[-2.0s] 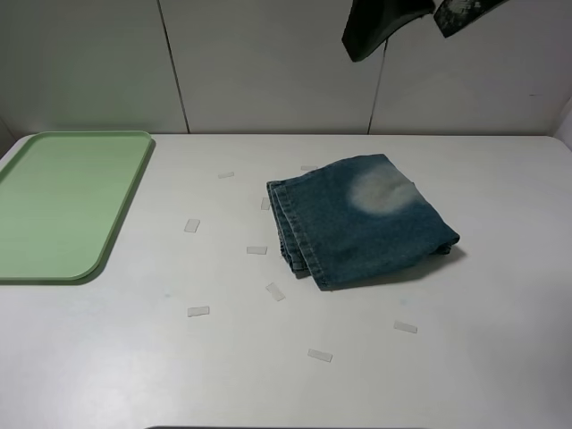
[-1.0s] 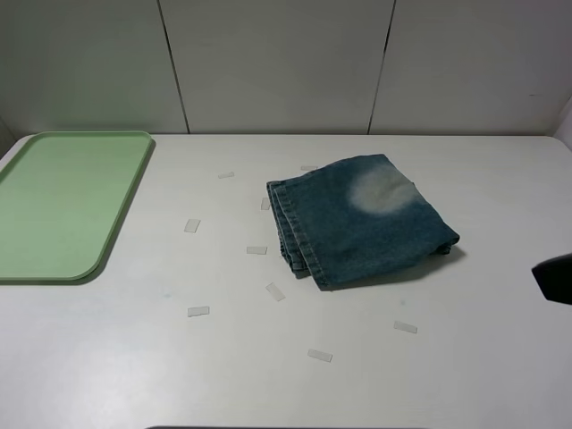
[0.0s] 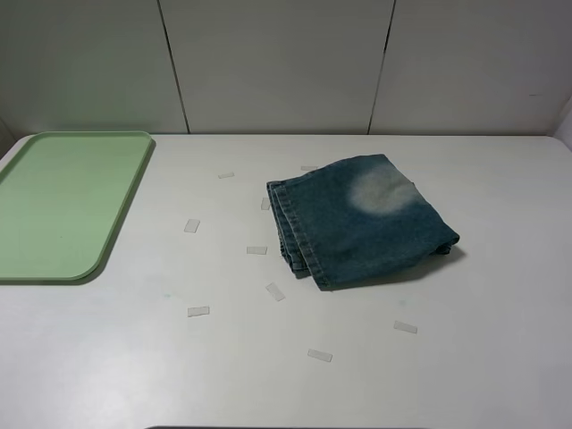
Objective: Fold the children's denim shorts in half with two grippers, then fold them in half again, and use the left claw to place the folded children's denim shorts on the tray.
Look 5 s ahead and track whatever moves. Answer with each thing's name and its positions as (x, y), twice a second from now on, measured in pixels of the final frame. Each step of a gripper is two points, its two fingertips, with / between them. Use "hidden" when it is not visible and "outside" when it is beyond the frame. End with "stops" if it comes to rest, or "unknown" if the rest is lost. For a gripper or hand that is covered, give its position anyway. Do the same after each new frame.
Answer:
left gripper: outside outside outside outside outside outside outside outside outside (82, 177)/(87, 160) (203, 200)/(208, 185)

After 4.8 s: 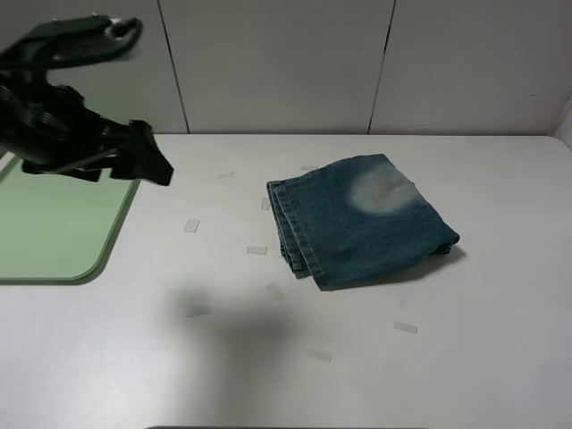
folded denim shorts: (359, 222) (359, 222) (359, 222) (359, 222) (360, 220) (359, 218) (357, 215) (351, 216) (321, 218) (265, 203) (203, 198)
left gripper: (167, 185)/(173, 170) (254, 220)/(258, 208) (298, 218)/(284, 215) (312, 231)/(272, 229) (318, 233)/(273, 235) (321, 229)/(289, 234) (319, 229)/(310, 230) (311, 227)/(302, 227) (271, 215)/(263, 216) (215, 194)/(207, 193) (154, 186)/(146, 185)

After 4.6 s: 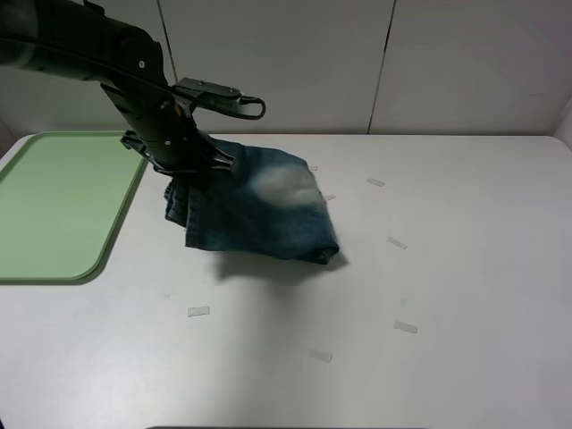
folded denim shorts: (252, 199) (191, 197) (129, 196) (91, 185) (70, 169) (54, 165) (49, 168) (51, 170) (54, 174) stops
left gripper: (203, 189)/(195, 188) (141, 185)/(133, 184) (80, 181)/(72, 180) (44, 170)/(36, 170) (25, 155)/(18, 156) (14, 153)/(7, 155) (13, 155)/(4, 158) (19, 149)/(7, 153) (26, 142)/(11, 145) (32, 138)/(14, 140) (38, 137)/(22, 138)

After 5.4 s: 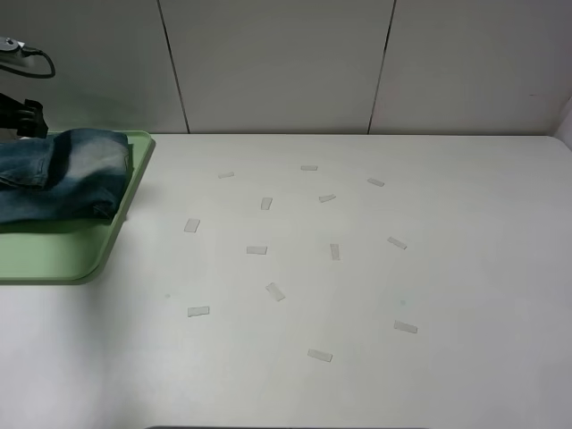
left gripper: (44, 137)/(29, 137) (57, 162)/(43, 163) (63, 181)/(49, 183) (42, 181)/(30, 182) (21, 177)/(9, 179) outside outside outside outside outside outside

